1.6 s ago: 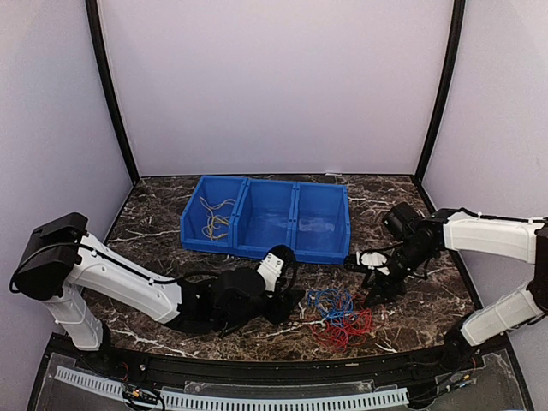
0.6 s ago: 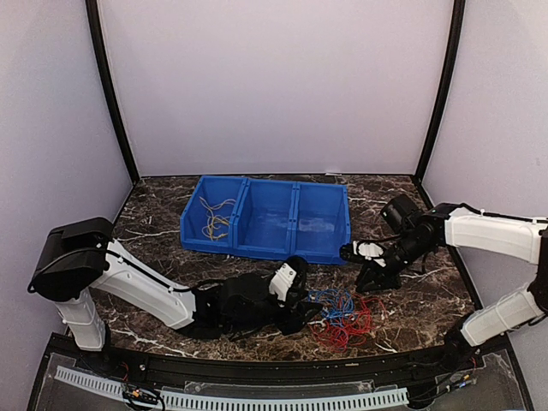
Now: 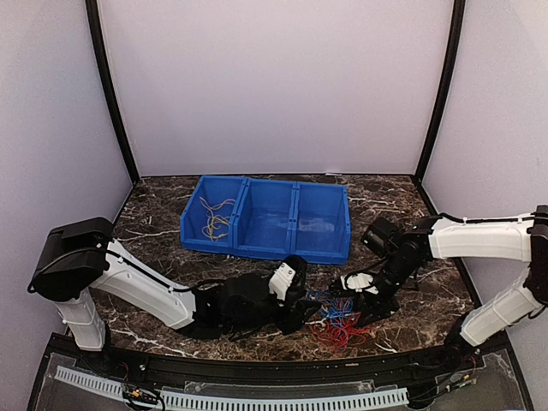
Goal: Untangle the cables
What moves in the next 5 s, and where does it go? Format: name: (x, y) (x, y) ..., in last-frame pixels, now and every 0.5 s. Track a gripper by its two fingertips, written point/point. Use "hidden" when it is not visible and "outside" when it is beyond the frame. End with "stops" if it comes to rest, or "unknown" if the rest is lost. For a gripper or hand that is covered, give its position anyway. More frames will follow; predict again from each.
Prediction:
blue cable: (332, 305) (334, 305) (338, 308) (346, 297) (351, 257) (352, 248) (346, 271) (328, 293) (324, 293) (321, 293) (315, 296)
blue cable: (334, 307) (335, 308) (339, 313) (342, 318) (337, 314) (330, 311) (327, 310) (326, 310) (322, 309) (318, 309) (312, 311)
blue cable: (337, 311) (338, 312) (341, 317) (344, 323) (341, 320) (335, 318) (331, 318) (330, 318) (326, 317) (322, 316) (317, 316)
red cable bundle: (344, 327) (344, 325) (346, 324) (348, 320) (345, 313) (340, 311) (337, 313) (336, 313) (333, 318) (331, 322) (328, 322)
robot's left gripper: (305, 293)/(320, 305) (304, 292)/(319, 304) (324, 293)/(338, 307) (351, 281)/(360, 290) (335, 302)/(340, 306) (332, 305)/(336, 308) (327, 306)/(328, 307) (331, 308)/(332, 309) (318, 314)/(325, 320) (302, 309)/(315, 317) (283, 289)/(299, 290)
robot's right gripper: (359, 325)/(354, 310) (347, 313)/(346, 310) (349, 296)/(349, 296) (355, 268)/(355, 268) (371, 202)/(371, 202) (389, 156)/(389, 156) (407, 218)/(407, 218) (400, 259)/(404, 238) (359, 280)/(358, 263) (353, 270)/(352, 252) (357, 291)/(356, 271)

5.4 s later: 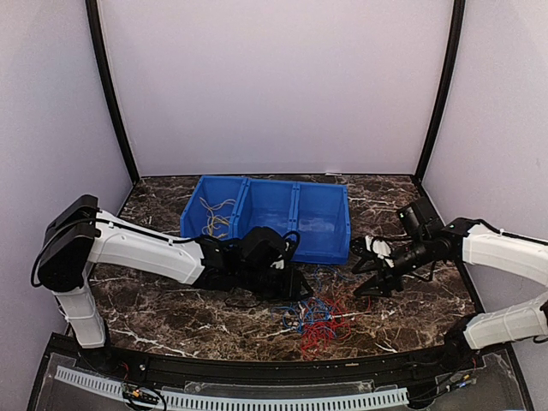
blue cable: (312, 300) (312, 300) (313, 297) (312, 291) (309, 290) (309, 291) (309, 291) (309, 287) (301, 275) (287, 264) (260, 226)
blue cable: (308, 313) (308, 313) (309, 310) (309, 302) (306, 301) (306, 301) (306, 302) (308, 298) (304, 288) (292, 284) (284, 288)
blue cable: (313, 317) (313, 317) (313, 313) (312, 307) (309, 306) (309, 306) (309, 306) (311, 303) (306, 296) (294, 293) (289, 296)
red cable bundle: (326, 322) (326, 322) (323, 319) (315, 314) (312, 313) (312, 313) (312, 312) (313, 310) (300, 304) (282, 301) (278, 306)
robot's left gripper: (298, 296)/(311, 294) (297, 310)/(309, 306) (305, 294)/(305, 294) (312, 275)/(313, 275) (309, 273)/(310, 273) (288, 284)/(302, 283) (299, 285)/(299, 285) (312, 272)/(313, 272) (305, 239)/(306, 239) (289, 228)/(289, 228) (264, 215)/(265, 215)
robot's right gripper: (355, 293)/(353, 273) (355, 294)/(353, 273) (355, 294)/(353, 273) (355, 295)/(352, 274) (355, 295)/(352, 275) (355, 296)/(352, 275) (355, 296)/(352, 275) (355, 290)/(353, 267) (329, 289)/(322, 265) (292, 301)/(285, 264) (277, 288)/(277, 286)

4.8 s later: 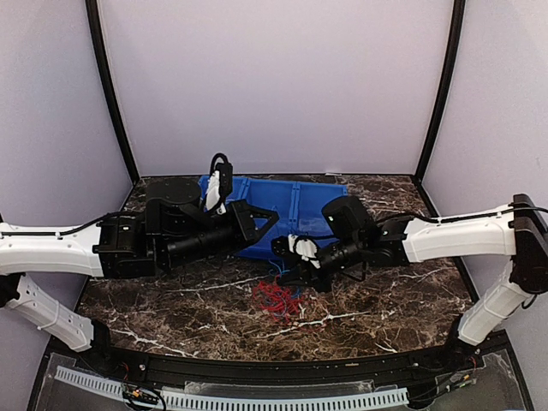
blue cable: (279, 257) (232, 179) (223, 170) (227, 179) (245, 193) (261, 197) (269, 213) (266, 223) stops
blue cable: (287, 283) (280, 296) stops
red cable bundle: (279, 301) (276, 315) stops
robot's left gripper: (276, 216)/(276, 216) (222, 139)/(223, 138) (192, 126)/(192, 126) (207, 127)/(208, 127) (241, 142)/(242, 142) (264, 144)/(264, 143) (263, 181)/(264, 181) (267, 205)/(272, 204) (252, 186)/(265, 183) (224, 198)/(238, 197) (194, 207)/(214, 209)
robot's right gripper: (278, 284)/(278, 281) (288, 311)/(287, 304) (297, 318)/(294, 298) (342, 255)/(348, 225) (377, 238)/(391, 213) (381, 240)/(395, 213) stops

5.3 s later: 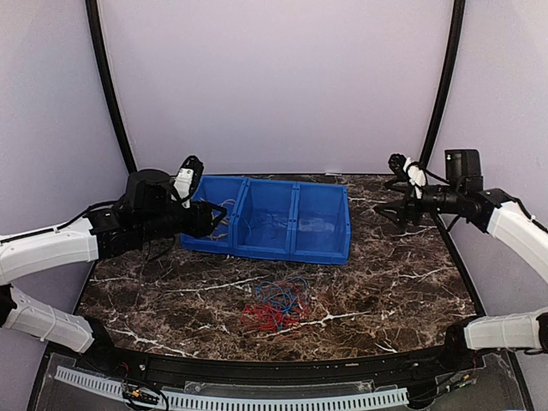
blue cable: (279, 296) (279, 296) (279, 296) (277, 293) (271, 286) (266, 280) (270, 285) (273, 287) (259, 259) (226, 206) (194, 183)
red cable bundle: (277, 313) (276, 313) (275, 313) (274, 311) (271, 308) (268, 305) (268, 306) (269, 307) (271, 304) stops
robot's left gripper: (211, 209)/(226, 212) (236, 269)/(246, 274) (256, 279)/(262, 283) (267, 284)/(268, 285) (261, 269)/(261, 269) (242, 245)/(246, 247) (231, 275)/(239, 279) (259, 278)/(263, 280) (249, 238)/(249, 238) (183, 126)/(184, 126) (144, 77)/(144, 76)
robot's right gripper: (374, 209)/(384, 187) (315, 283)/(309, 259) (301, 296)/(295, 276) (297, 296)/(293, 279) (286, 303)/(283, 294) (281, 303)/(281, 303) (282, 305)/(282, 305) (283, 306)/(283, 306) (283, 307)/(283, 307) stops

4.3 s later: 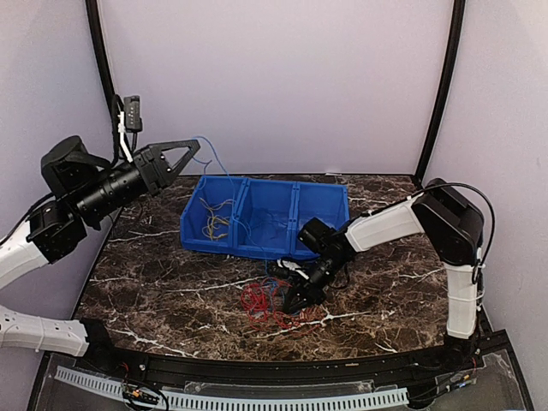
blue cable: (236, 214) (205, 191) (173, 168) (167, 160) (188, 160) (230, 153) (253, 159) (253, 170) (257, 176) (262, 192) (264, 211)
robot's left gripper: (198, 145)/(198, 145) (159, 96)/(159, 96) (125, 72)/(125, 71) (76, 47)/(76, 47) (184, 106)/(185, 106) (231, 96)/(232, 96) (242, 78)/(243, 78) (248, 109)/(249, 109) (247, 106)/(247, 106) (257, 143)/(258, 143) (269, 169)/(271, 169)
robot's right gripper: (285, 311)/(285, 311) (286, 309)/(286, 309) (286, 309)/(286, 309) (286, 309)/(286, 309) (294, 277)/(289, 262) (338, 253)/(339, 238) (352, 256)/(357, 240) (353, 256)/(358, 240) (353, 258)/(357, 242) stops

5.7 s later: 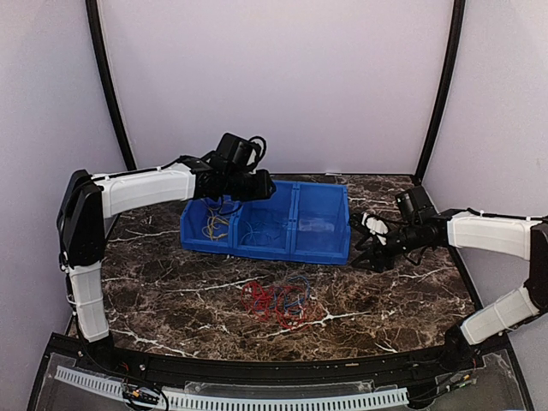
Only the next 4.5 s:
blue cable: (291, 297) (291, 297) (291, 297) (291, 298) (291, 301) (289, 299) (278, 278) (284, 261) (274, 258) (271, 255)
robot's left gripper: (264, 191)/(274, 189) (232, 190)/(243, 189) (235, 264)/(244, 267) (231, 282)/(239, 283) (231, 274)/(238, 275) (237, 274)/(245, 279) (260, 274)/(272, 290) (289, 281)/(291, 283) (283, 270)/(283, 271) (280, 260)/(281, 260)
robot's right gripper: (352, 264)/(357, 248) (354, 262)/(358, 246) (344, 262)/(344, 251) (315, 310)/(310, 296) (301, 311)/(297, 300) (291, 295)/(291, 294) (282, 269)/(282, 269) (301, 237)/(301, 237) (322, 266)/(319, 253) (322, 281)/(316, 250)

